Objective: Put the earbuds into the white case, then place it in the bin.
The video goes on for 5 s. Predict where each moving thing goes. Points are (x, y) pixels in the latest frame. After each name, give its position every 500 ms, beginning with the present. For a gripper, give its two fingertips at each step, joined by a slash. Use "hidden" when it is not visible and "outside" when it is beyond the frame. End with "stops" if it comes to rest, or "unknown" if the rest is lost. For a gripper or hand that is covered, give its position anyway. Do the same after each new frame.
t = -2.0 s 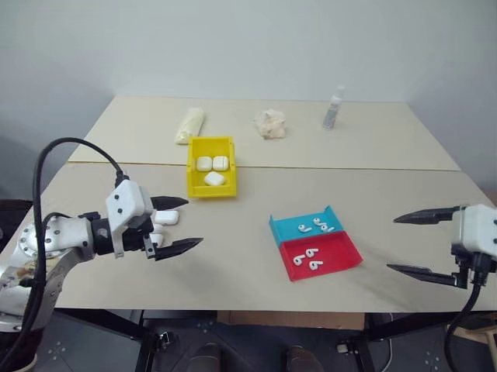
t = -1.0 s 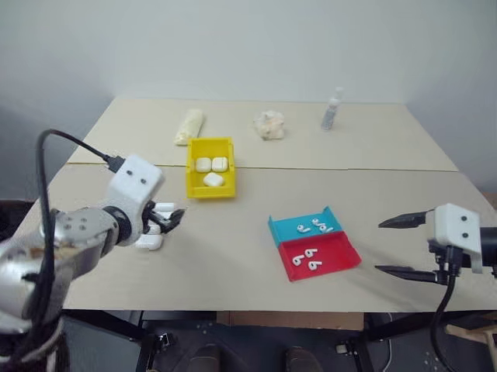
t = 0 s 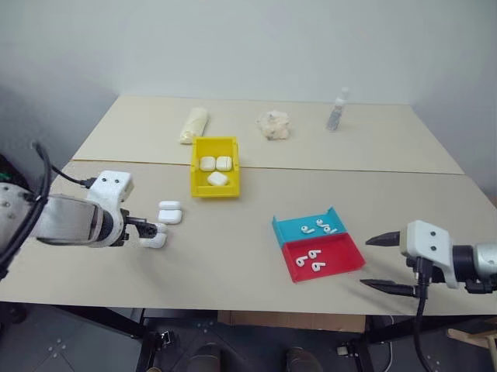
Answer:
white earbud charging case: (150, 237) (150, 237) (150, 237) (150, 237) (150, 237) (149, 235) hidden (212, 173) (240, 227) stops
left gripper: (124, 229)/(156, 232) (130, 230)/(164, 236) (135, 228)/(169, 232) (135, 239)/(169, 242) (137, 237)/(170, 239) (135, 235)/(164, 236) (139, 183)/(167, 188) (199, 171)/(226, 185) (231, 218)/(253, 241) stops
right gripper: (365, 243)/(360, 281) (374, 249)/(367, 288) (377, 249)/(368, 286) (374, 248)/(365, 285) (374, 251)/(366, 287) (374, 252)/(364, 289) (379, 233)/(373, 273) (362, 225)/(364, 266) (323, 232)/(331, 274) (319, 241)/(324, 272) (316, 249)/(320, 271)

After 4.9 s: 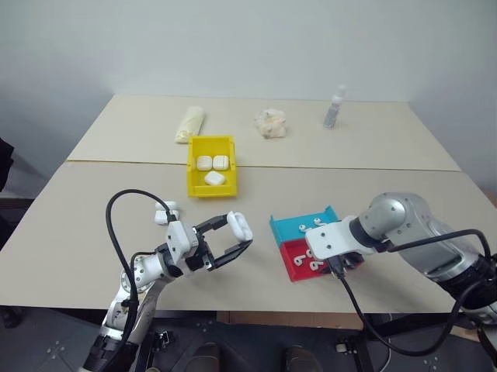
white earbud charging case: (239, 227) (239, 227) (240, 228) (239, 230) (238, 229) (239, 229) (243, 226) (250, 217) (258, 207) (265, 198) (266, 200)
white earbud: (315, 265) (315, 265) (315, 265) (315, 265) hidden hidden (308, 257) (299, 231) (289, 200) (281, 175) (275, 180)
left gripper: (231, 218)/(252, 240) (231, 218)/(252, 240) (232, 218)/(253, 240) (230, 220)/(251, 242) (230, 219)/(251, 241) (231, 219)/(252, 241) (235, 216)/(255, 239) (241, 208)/(264, 234) (249, 198)/(274, 228) (256, 189)/(283, 223) (258, 191)/(284, 225)
right gripper: (316, 248)/(320, 271) (314, 254)/(318, 271) (312, 258)/(315, 270) (312, 260)/(314, 270) (312, 262)/(313, 269) (312, 262)/(312, 269) (307, 253)/(308, 262) (296, 225)/(297, 237) (284, 192)/(284, 208) (275, 166)/(273, 184) (269, 170)/(267, 188)

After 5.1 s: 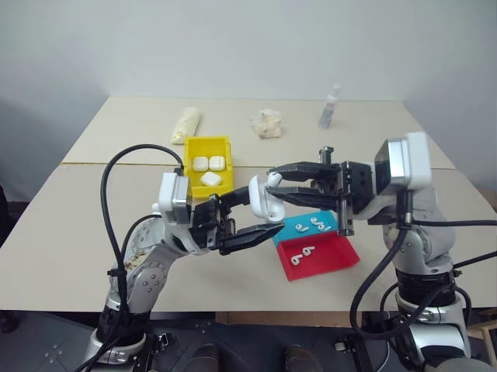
white earbud charging case: (266, 200) (266, 202) (270, 207) (235, 234) (234, 242) (233, 243) (235, 242) stops
white earbud: (273, 181) (273, 184) (273, 196) (238, 226) (235, 233) (235, 234) (236, 232) stops
left gripper: (258, 191)/(284, 225) (258, 194)/(283, 227) (262, 198)/(287, 231) (228, 225)/(247, 253) (227, 232)/(245, 260) (227, 232)/(244, 260) (228, 231)/(246, 258) stops
right gripper: (268, 171)/(266, 189) (267, 175)/(266, 192) (269, 174)/(269, 201) (301, 176)/(301, 195) (294, 203)/(297, 218) (294, 217)/(297, 228) (294, 222)/(297, 230) stops

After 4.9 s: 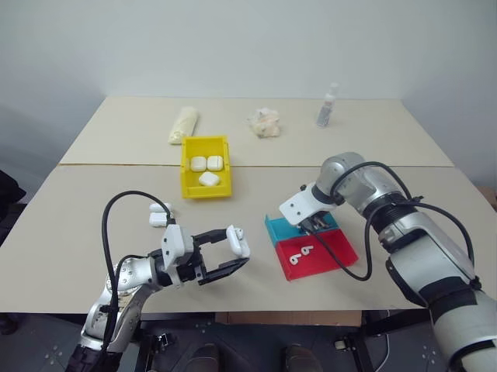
white earbud charging case: (238, 243) (238, 242) (252, 212) (268, 200) (278, 194) (276, 196) (277, 197) (286, 199) (295, 198) (295, 195) (273, 163)
white earbud: (239, 233) (240, 232) (254, 202) (271, 190) (281, 184) (279, 186) (280, 187) hidden hidden hidden hidden
white earbud: (299, 228) (295, 224) (321, 143) (307, 167) (293, 187) (287, 195) (284, 202) hidden hidden hidden hidden
left gripper: (231, 232)/(249, 259) (232, 231)/(251, 257) (244, 202)/(267, 231) (260, 193)/(285, 221) (269, 187)/(295, 215) (268, 190)/(294, 218) (269, 191)/(296, 219) (277, 192)/(303, 219) (286, 191)/(311, 217) (286, 186)/(306, 213) (261, 155)/(284, 177)
right gripper: (297, 224)/(298, 230) (291, 221)/(294, 228) (320, 133)/(315, 144) (308, 155)/(304, 166) (295, 175)/(290, 185) (288, 183)/(284, 193) (284, 190)/(280, 199) (276, 190)/(272, 197) (266, 194)/(263, 198) (271, 193)/(268, 198) (290, 178)/(288, 182)

